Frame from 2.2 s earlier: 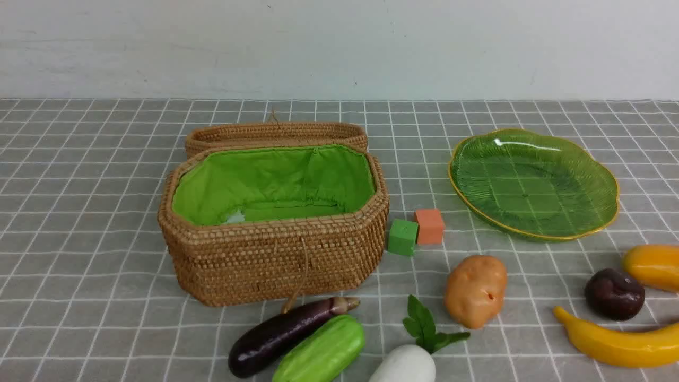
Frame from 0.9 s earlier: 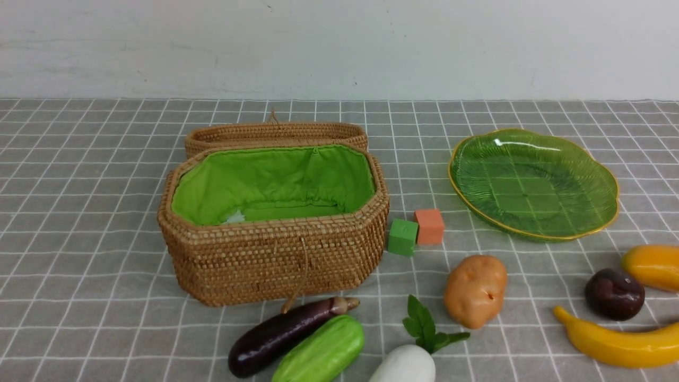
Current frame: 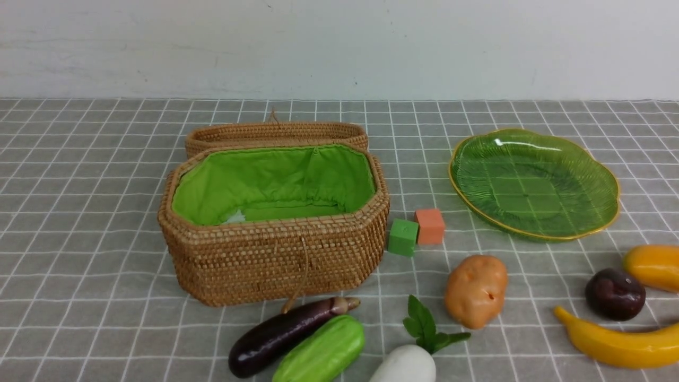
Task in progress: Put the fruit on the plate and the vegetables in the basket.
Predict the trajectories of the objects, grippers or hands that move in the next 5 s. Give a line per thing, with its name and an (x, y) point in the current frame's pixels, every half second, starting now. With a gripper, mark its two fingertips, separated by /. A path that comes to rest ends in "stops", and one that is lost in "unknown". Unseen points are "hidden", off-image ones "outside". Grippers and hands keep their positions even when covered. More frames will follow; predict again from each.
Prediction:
yellow banana: (622, 345) (622, 345) (622, 345) (622, 345) (622, 345) (624, 356) (604, 299) (549, 199) (510, 202) (501, 208) (501, 208)
robot's right gripper: outside outside outside (617, 325)/(638, 299) (598, 356)/(605, 315) (595, 365)/(598, 339) (568, 328)/(577, 306) (503, 122)/(527, 124) (488, 147)/(511, 163) (526, 108)/(577, 125) (593, 267)/(647, 290)

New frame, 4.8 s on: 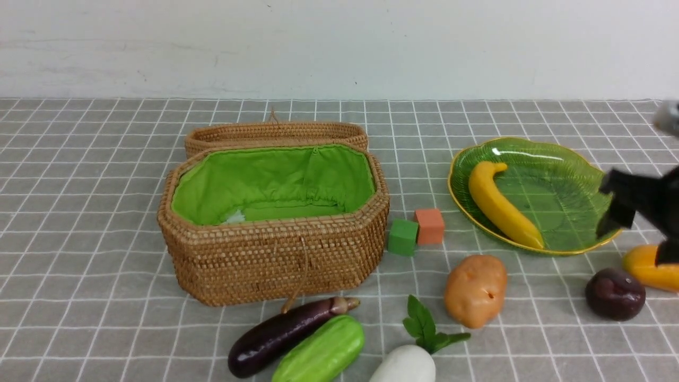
dark purple plum: (614, 294) (603, 288) (615, 283) (603, 204) (547, 197) stops
orange mango: (658, 267) hidden hidden (658, 267) (658, 267) (658, 267) (659, 268) (663, 272) (674, 274) (667, 158) (596, 184)
robot's right gripper: (598, 232)/(653, 256) (576, 281)/(627, 302) (586, 277)/(638, 298) (583, 159)/(632, 172) (523, 193)/(565, 210) (597, 170)/(649, 190) (667, 215)/outside outside (665, 265)/outside (648, 146)/outside (566, 190)/(608, 194)

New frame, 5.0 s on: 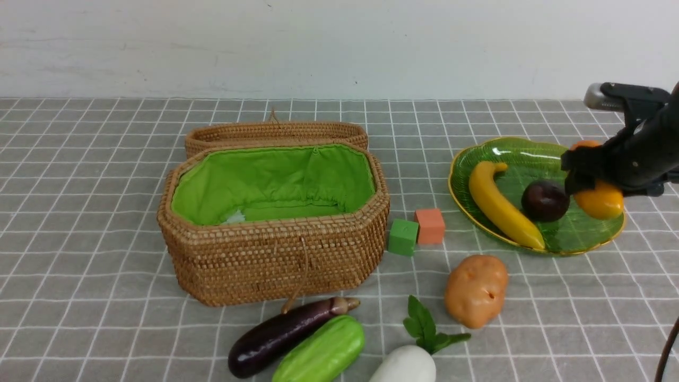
dark purple plum: (544, 201) (534, 195) (523, 190) stops
orange mango: (596, 184) (593, 196) (590, 208) stops
robot's left gripper: outside outside outside outside outside outside outside outside outside outside (61, 239)/(92, 236)
robot's right gripper: (566, 190)/(608, 194) (609, 161)/(661, 166) outside outside outside outside outside stops

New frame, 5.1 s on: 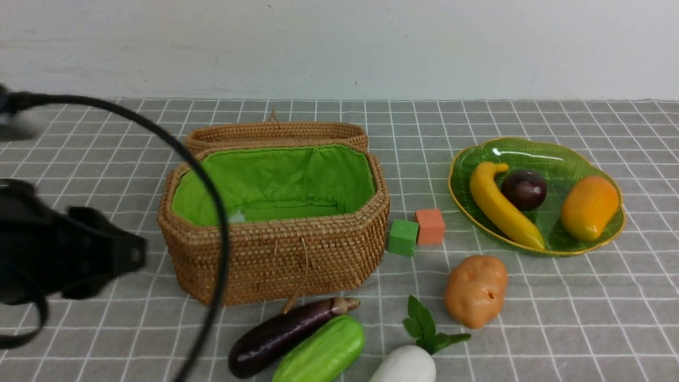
white radish with leaves: (408, 361) (408, 361) (406, 360) (400, 358) (393, 357) (306, 230) (236, 189) (261, 165) (267, 173) (264, 183) (256, 204)
robot's left gripper: (93, 248)/(124, 247) (305, 358)/outside (331, 369)/outside (371, 381)/outside (369, 375)/outside (296, 245)/(347, 262) (211, 197)/(260, 200) (244, 179)/(290, 180) (256, 165)/(299, 169) (236, 187)/(292, 196) (209, 216)/(263, 240)

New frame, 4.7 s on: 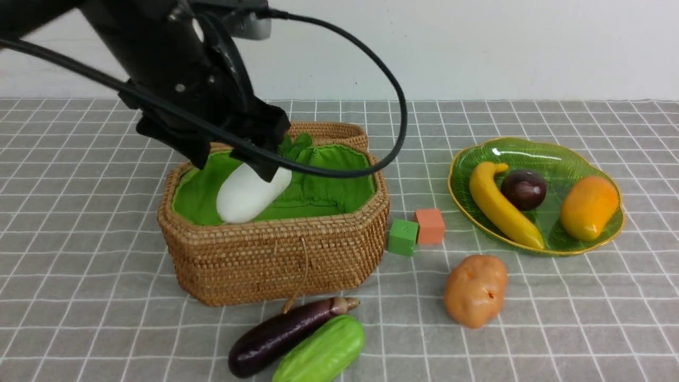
white radish with leaves: (260, 187) (253, 219) hidden hidden hidden (253, 219) stops
green cucumber: (319, 353) (319, 353) (319, 353) (335, 353) (346, 350) (330, 239) (283, 131) (274, 121) (287, 136) (287, 143) (286, 148)
robot's left gripper: (211, 159)/(272, 175) (215, 265)/(268, 297) (296, 325)/(339, 371) (309, 352)/outside outside (315, 283)/(349, 318) (235, 126)/(274, 148) (259, 148)/(293, 168) (266, 158)/(296, 181) (265, 160)/(292, 186) (264, 162)/(285, 192)

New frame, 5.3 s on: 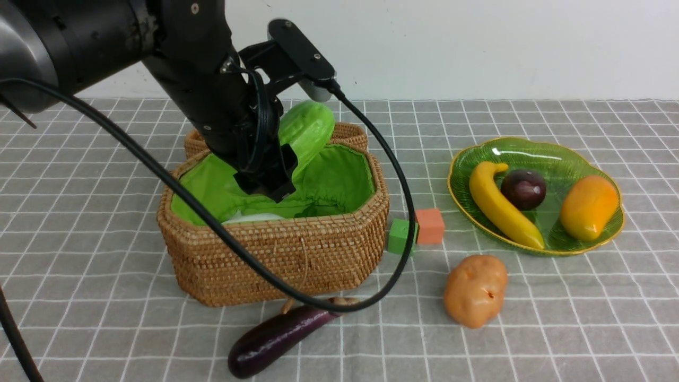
green cucumber: (284, 147) (284, 147) (282, 145) (283, 142) (285, 147) (291, 162) (297, 176) (303, 196) (308, 212) stops
purple eggplant: (287, 334) (287, 334) (287, 334) (287, 334) (287, 334) (287, 334) (287, 334) (287, 334) (287, 331) (286, 315) (285, 299)
robot's left gripper: (261, 160)/(282, 191) (261, 160)/(282, 191) (258, 156)/(279, 187) (260, 153)/(280, 185) (261, 157)/(281, 188) (268, 177)/(287, 207) (274, 166)/(293, 195) (258, 166)/(287, 212) (259, 252)/(282, 295) (247, 327)/(272, 366) (251, 352)/(265, 381)

